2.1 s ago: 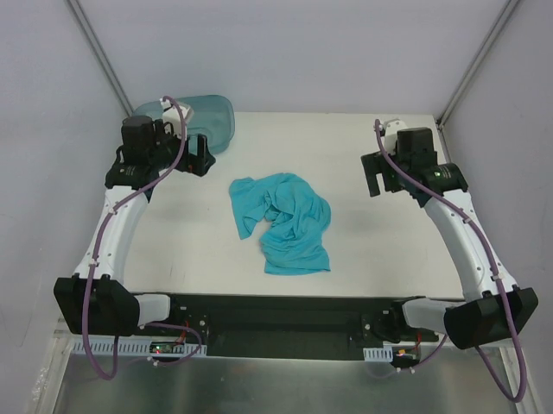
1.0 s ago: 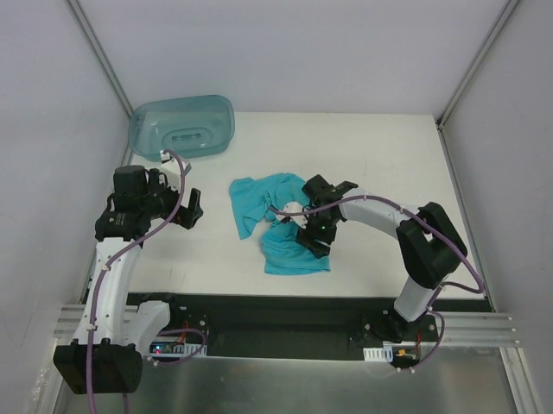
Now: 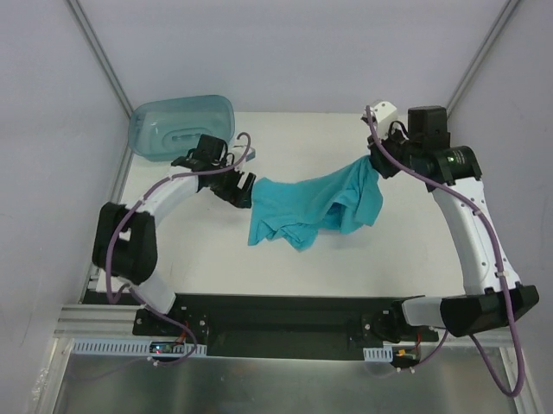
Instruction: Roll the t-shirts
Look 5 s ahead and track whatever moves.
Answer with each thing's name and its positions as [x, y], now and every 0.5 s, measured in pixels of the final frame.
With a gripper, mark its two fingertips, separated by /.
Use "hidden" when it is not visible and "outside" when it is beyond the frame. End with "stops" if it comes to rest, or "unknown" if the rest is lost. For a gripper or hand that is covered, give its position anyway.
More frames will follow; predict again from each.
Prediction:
teal t-shirt: [314, 204] [315, 209] [323, 212] [323, 212] [323, 212] [327, 201] [347, 188] [352, 199] [347, 202] [327, 172] [350, 207]
robot's left gripper: [233, 195]/[250, 206] [239, 215]/[255, 221] [190, 196]/[213, 197] [154, 215]/[183, 212] [152, 218]/[179, 213] [158, 214]/[180, 207] [222, 201]/[240, 204] [281, 210]/[293, 220] [297, 221]/[298, 221] [261, 114]/[262, 116] [336, 145]/[337, 148]
robot's right gripper: [369, 162]/[370, 162] [382, 175]/[390, 172] [308, 196]/[315, 178] [271, 223]/[270, 206] [272, 228]/[270, 212] [271, 203]/[271, 202] [382, 108]/[383, 108] [400, 150]/[401, 150] [406, 156]/[407, 155] [421, 122]/[421, 121] [462, 195]/[462, 196]

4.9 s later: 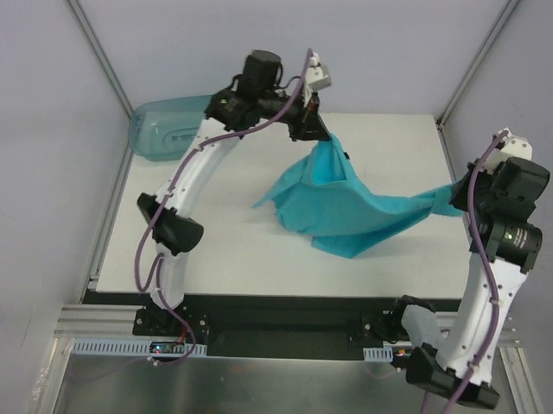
teal t-shirt: [346, 203] [377, 235] [377, 235] [377, 235] [375, 233] [355, 213] [335, 199] [320, 208] [317, 210] [315, 207] [310, 200]
robot's left gripper: [331, 135]/[332, 136] [279, 150]/[290, 156] [195, 190]/[216, 191] [168, 206]/[191, 203] [168, 207]/[190, 202] [171, 206]/[191, 201] [200, 176]/[219, 177] [235, 171]/[252, 176] [251, 173]/[265, 178] [253, 177]/[264, 182] [259, 178]/[260, 178]
robot's right gripper: [455, 185]/[456, 185] [404, 188]/[422, 186] [300, 203]/[302, 188] [289, 217]/[286, 203] [290, 222]/[287, 210] [284, 209]/[284, 208] [350, 80]/[350, 80] [409, 165]/[409, 165] [406, 185]/[407, 184] [403, 186]/[403, 186] [401, 187]/[402, 187]

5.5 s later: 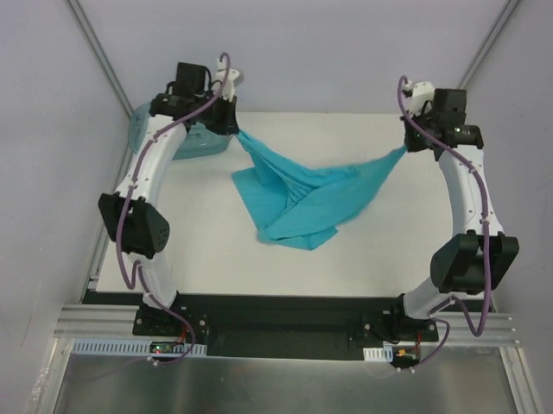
teal t-shirt: [306, 194] [334, 171] [357, 172] [334, 203] [311, 235] [307, 213] [307, 210] [306, 204] [307, 204] [317, 187] [315, 139]
robot's left gripper: [238, 131]/[239, 132] [196, 93]/[198, 94] [136, 116]/[138, 117] [150, 96]/[152, 97] [220, 156]/[221, 157] [218, 140]/[218, 140] [218, 137]/[219, 138] [221, 122]/[222, 122] [226, 122]/[226, 122] [222, 102]/[222, 102] [193, 75]/[194, 76]
robot's right gripper: [406, 142]/[406, 141] [444, 93]/[444, 93] [540, 141]/[541, 140] [506, 115]/[507, 115] [384, 161]/[384, 161] [375, 122]/[375, 122] [375, 136]/[375, 136] [400, 137]/[400, 137] [402, 141]/[402, 141] [417, 109]/[417, 109] [450, 63]/[450, 63]

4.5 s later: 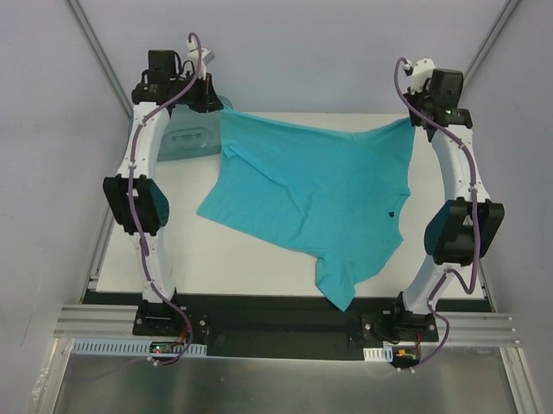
teal t-shirt: [317, 190] [315, 140] [329, 154] [330, 174] [327, 158] [341, 148] [346, 148] [336, 234] [316, 232] [312, 227] [311, 200]
robot's left gripper: [223, 105]/[223, 105] [195, 76]/[196, 76] [147, 105]/[149, 106] [144, 68]/[146, 69] [142, 96]/[144, 97] [112, 70]/[114, 71] [127, 94]/[130, 96] [85, 132]/[89, 134] [177, 109]/[178, 110] [221, 151]/[221, 152] [223, 129]/[223, 130]
robot's right gripper: [416, 113]/[417, 113] [447, 65]/[447, 65] [507, 85]/[507, 85] [504, 38]/[505, 38] [526, 49]/[527, 49] outside outside outside [433, 93]/[434, 93] [378, 130]/[379, 130] [378, 132]/[379, 132]

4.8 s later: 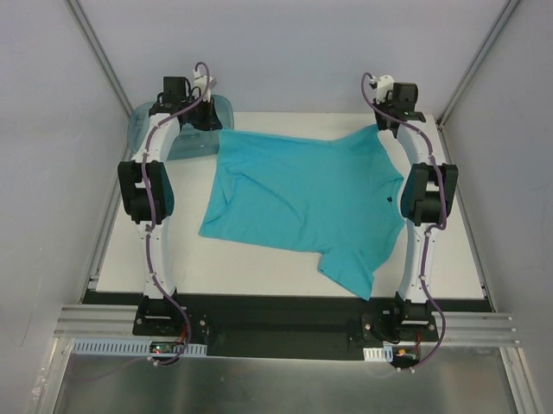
teal t-shirt: [311, 198] [311, 204] [311, 213] [311, 220] [311, 223] [312, 223] [316, 219] stops
robot's left gripper: [221, 126]/[222, 126] [222, 144]/[222, 144] [215, 160]/[216, 160] [214, 179]/[215, 180] [203, 172]/[211, 175] [223, 164]/[229, 167] [224, 174]/[224, 175] [215, 173]/[223, 176] [231, 198]/[238, 199] [230, 207]/[237, 207] [234, 204]/[237, 204]
robot's right gripper: [379, 120]/[379, 120] [388, 146]/[388, 146] [390, 180]/[390, 180] [385, 207]/[385, 207] [393, 206]/[405, 201] [389, 188]/[399, 185] [395, 178]/[397, 178] [393, 167]/[407, 163] [373, 168]/[385, 162] [361, 180]/[372, 173] [359, 186]/[370, 179]

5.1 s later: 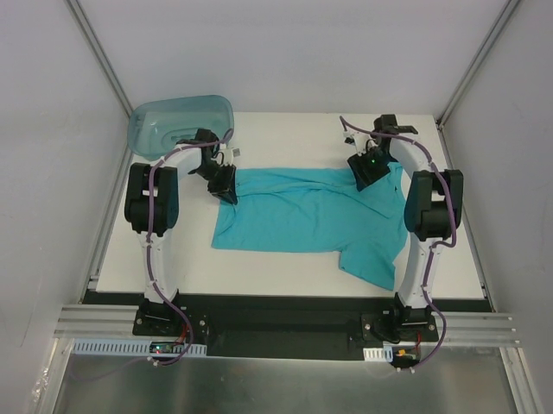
robot's left gripper: [235, 202]/[237, 202] [229, 199]/[230, 199] [217, 198]/[218, 198] [201, 186]/[210, 188] [216, 207]/[221, 207] [216, 212]/[221, 212] [216, 202]/[222, 202] [211, 198]/[218, 198] [209, 176]/[215, 177] [212, 189]/[218, 191] [204, 214]/[210, 216]
robot's right gripper: [359, 190]/[370, 183] [363, 196]/[373, 189] [364, 198]/[374, 190] [365, 198]/[374, 191] [364, 197]/[375, 190] [355, 185]/[365, 179] [355, 190]/[357, 189] [343, 217]/[349, 212] [370, 180]/[376, 178] [373, 186]/[378, 183] [375, 185]/[383, 180]

